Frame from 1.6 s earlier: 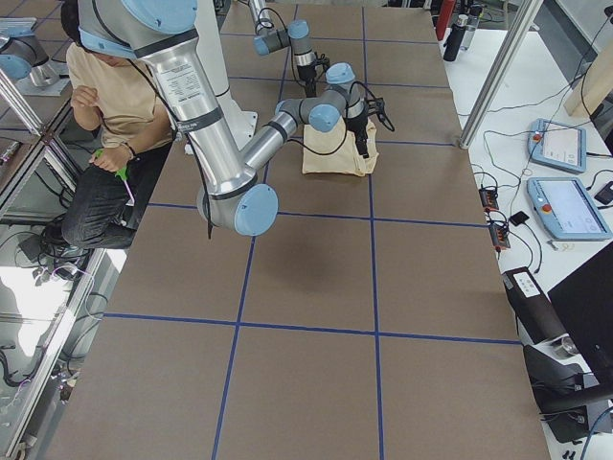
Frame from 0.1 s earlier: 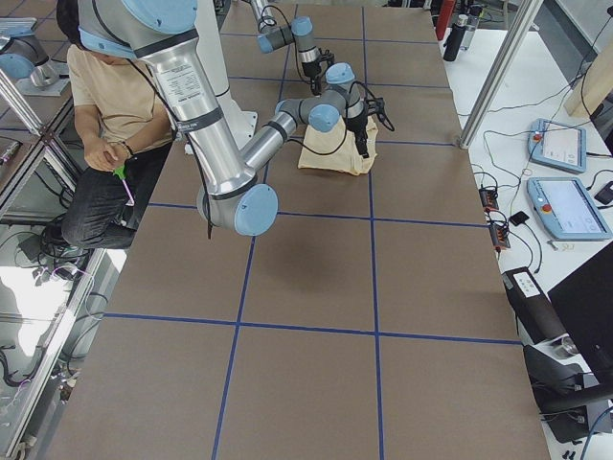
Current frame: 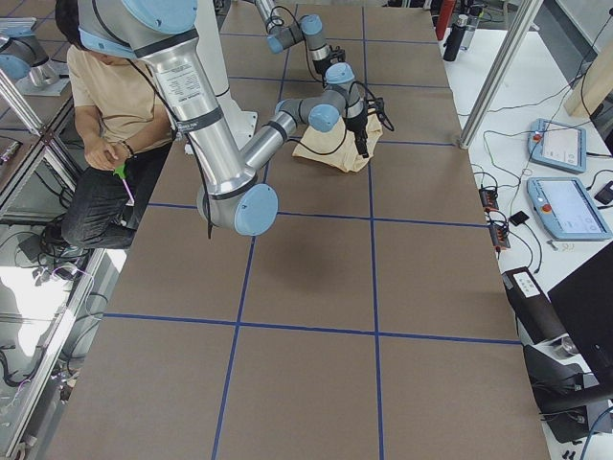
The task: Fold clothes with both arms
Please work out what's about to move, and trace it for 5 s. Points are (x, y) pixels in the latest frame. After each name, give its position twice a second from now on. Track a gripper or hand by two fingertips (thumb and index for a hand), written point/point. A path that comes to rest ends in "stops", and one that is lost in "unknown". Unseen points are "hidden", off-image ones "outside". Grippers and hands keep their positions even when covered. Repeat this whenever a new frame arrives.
pale yellow shirt: (340, 139) (353, 132) (367, 126) (374, 122) stops
green-handled reacher stick: (125, 183) (119, 194) (114, 205) (111, 213) stops
hand on the left: (116, 156)/(113, 168) (110, 155)/(106, 167) (103, 155)/(100, 166) (99, 156)/(95, 168) (96, 161)/(93, 173) (93, 166)/(91, 178) (92, 167)/(90, 178) (91, 167)/(89, 178) (90, 167)/(88, 178) (87, 162)/(84, 173) (84, 162)/(82, 173)
hand on the right: (104, 153)/(100, 162) (101, 154)/(97, 163) (97, 156)/(94, 165) (94, 159)/(92, 168) (93, 165)/(92, 174) (92, 171)/(92, 180) (91, 172)/(91, 181) (91, 172)/(91, 181) (90, 172)/(90, 181) (84, 166)/(81, 175) (81, 167)/(80, 176)
robot's left gripper: (329, 99)/(329, 100) (374, 93)/(374, 93) (406, 99)/(406, 99) (411, 84)/(408, 93) (408, 76)/(403, 88) stops
robot's right gripper: (365, 140)/(366, 157) (365, 140)/(366, 157) (364, 139)/(365, 157) (361, 132)/(360, 149) (355, 123)/(351, 139) (348, 117)/(346, 130) (335, 120)/(338, 129) (329, 128)/(335, 134) (331, 132)/(337, 138) (332, 151)/(340, 156) (330, 142)/(337, 149)

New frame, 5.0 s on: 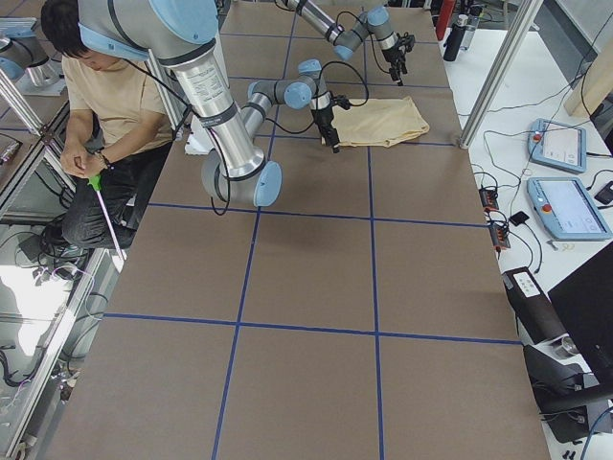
pale yellow shirt: (374, 122) (374, 122) (374, 122) (374, 122) (374, 122) (374, 122) (374, 122) (373, 122) (365, 128) (357, 133) (355, 134)
green-handled reacher stick: (108, 216) (109, 217) (109, 218) (114, 212) (119, 207) (123, 202) (125, 200) (126, 199) (125, 201) stops
hand on the left: (84, 162)/(82, 173) (85, 164)/(83, 175) (86, 166)/(83, 177) (93, 165)/(91, 177) (100, 165)/(98, 176) (106, 165)/(105, 175) (109, 162)/(109, 174) (112, 160)/(112, 173) (108, 163)/(107, 175) (104, 166)/(103, 177) (103, 168)/(102, 179)
hand on the right: (81, 167)/(80, 176) (82, 168)/(80, 178) (83, 170)/(81, 179) (89, 168)/(87, 177) (95, 166)/(93, 175) (100, 164)/(99, 173) (104, 162)/(103, 172) (107, 161)/(106, 172) (103, 163)/(102, 173) (99, 165)/(98, 175) (98, 166)/(97, 177)
robot's left gripper: (405, 75)/(401, 86) (405, 75)/(401, 86) (404, 74)/(400, 86) (404, 75)/(399, 86) (404, 75)/(399, 86) (404, 75)/(399, 86) (404, 75)/(399, 86) (404, 75)/(399, 86) (404, 74)/(399, 85) (395, 76)/(391, 84) (368, 80)/(365, 84)
robot's right gripper: (330, 142)/(337, 149) (340, 125)/(341, 137) (345, 127)/(342, 139) (347, 135)/(345, 144) (348, 139)/(347, 145) (348, 140)/(347, 146) (348, 143)/(348, 143) (344, 145)/(344, 146) (328, 149)/(328, 150) (321, 150)/(321, 153) (321, 140)/(320, 155)

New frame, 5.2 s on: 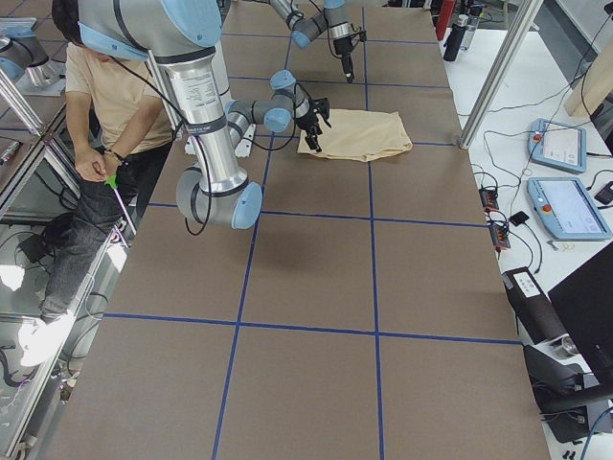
robot's left gripper: (355, 81)/(353, 84) (323, 90)/(323, 92) (311, 104)/(312, 106) (311, 107)/(312, 110) (310, 108)/(311, 111) stops

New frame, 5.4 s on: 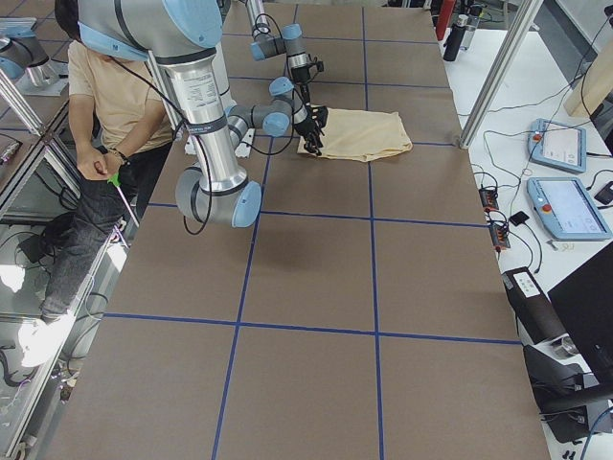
pale yellow shirt: (355, 134) (355, 134) (355, 134) (355, 134) (355, 134) (343, 130) (333, 127) (332, 130) (333, 132) (339, 132) (346, 132)
robot's left gripper: (310, 112)/(310, 112) (309, 112)/(310, 112) (309, 112)/(309, 112) (309, 112)/(309, 112) (309, 112)/(309, 112) (305, 101)/(305, 101) (285, 86)/(285, 86) (288, 89)/(288, 89) (320, 94)/(320, 94) (351, 93)/(351, 93) (363, 102)/(363, 103)
robot's right gripper: (321, 148)/(320, 156) (322, 149)/(321, 155) (322, 148)/(321, 154) (323, 151)/(322, 156) (323, 153)/(323, 153) (317, 145)/(317, 145) (294, 138)/(294, 139) (302, 138)/(302, 139) (330, 136)/(330, 137) (346, 142)/(345, 143) (350, 144)/(350, 146)

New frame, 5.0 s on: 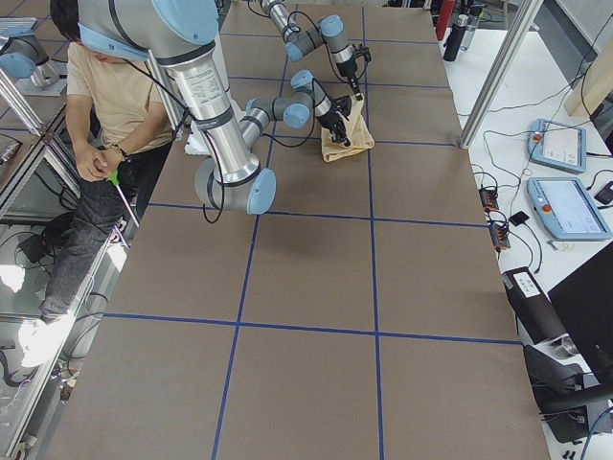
robot's left gripper: (363, 102)/(363, 103) (370, 83)/(369, 92) (373, 76)/(369, 86) (373, 76)/(370, 86) (373, 76)/(370, 86) (373, 76)/(370, 86) (372, 76)/(370, 86) (371, 72)/(368, 81) (360, 44)/(355, 53) outside/(349, 11) outside
robot's right gripper: (350, 143)/(350, 146) (353, 119)/(352, 133) (340, 115)/(343, 126) (342, 122)/(346, 128) (348, 126)/(351, 128) (375, 131)/(375, 131) (386, 125)/(393, 131) (384, 117)/(392, 128) (376, 131)/(383, 146) (364, 174)/(372, 194) (334, 254)/(343, 282)

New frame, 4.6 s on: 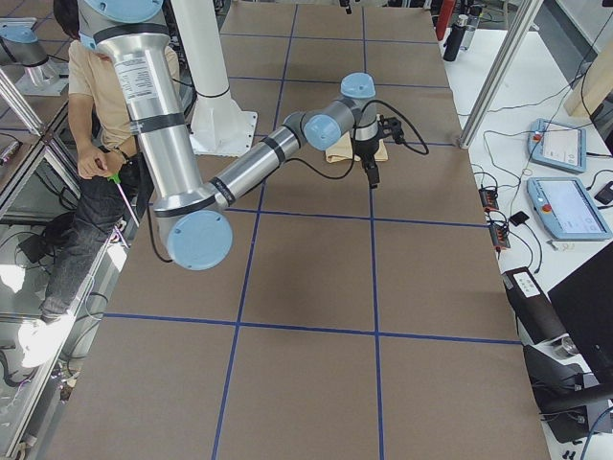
robot's left gripper: outside/(349, 4) outside outside outside outside outside/(330, 4) stops
robot's right gripper: (361, 186)/(369, 207) (329, 262)/(337, 292) (311, 290)/(314, 323) (310, 290)/(312, 323) (310, 284)/(312, 318) (308, 288)/(311, 322) (303, 291)/(305, 324) stops

